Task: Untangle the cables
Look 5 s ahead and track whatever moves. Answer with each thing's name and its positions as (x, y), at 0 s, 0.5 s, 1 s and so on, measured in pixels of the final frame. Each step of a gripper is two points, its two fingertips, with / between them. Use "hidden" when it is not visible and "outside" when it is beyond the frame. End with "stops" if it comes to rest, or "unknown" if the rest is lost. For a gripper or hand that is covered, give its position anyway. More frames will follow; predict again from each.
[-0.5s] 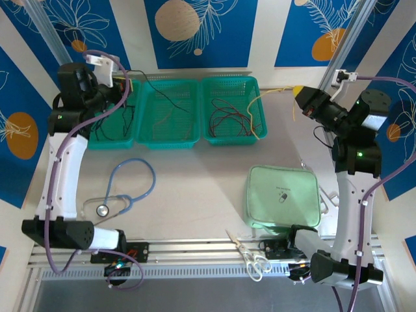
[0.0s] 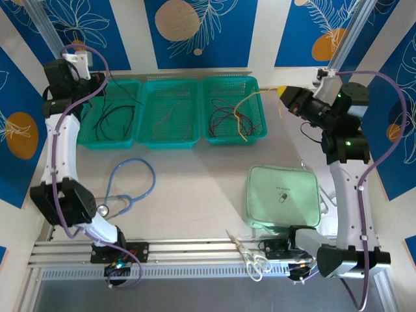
black cable: (114, 94) (106, 97) (98, 100) (102, 109) (105, 118) stops
yellow cable: (254, 107) (245, 110) (237, 112) (235, 111) (231, 111) (211, 115) (191, 117) (180, 111) (169, 106) (172, 123) (171, 125)
robot's left gripper: (103, 77)/(104, 77) (104, 105)/(105, 104) (83, 79)/(84, 79) (90, 86)/(90, 86) (116, 108)/(116, 107) (111, 119)/(126, 114) (92, 102)/(113, 98) (87, 108)/(111, 103) (87, 114)/(112, 110) (94, 125)/(117, 118) (105, 139)/(126, 132)
robot's right gripper: (280, 89)/(280, 89) (255, 94)/(256, 94) (255, 94)/(255, 94) (256, 90)/(256, 90) (249, 91)/(250, 91) (224, 101)/(224, 101) (203, 98)/(203, 98) (190, 87)/(190, 87) (180, 89)/(180, 89) (174, 103)/(186, 106) (166, 94)/(189, 92)

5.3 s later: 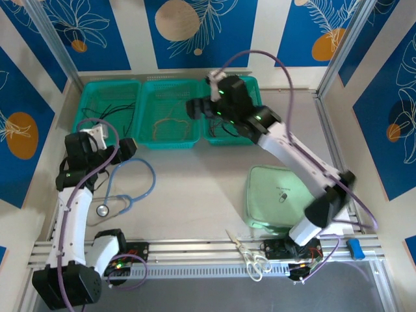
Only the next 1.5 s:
robot's left gripper: (113, 150)/(133, 143) (114, 152)/(137, 149) (122, 153)/(145, 155) (123, 154)/(146, 156)
robot's right gripper: (192, 103)/(217, 96) (272, 149)/(296, 153) (276, 153)/(298, 156) (267, 147)/(288, 148)

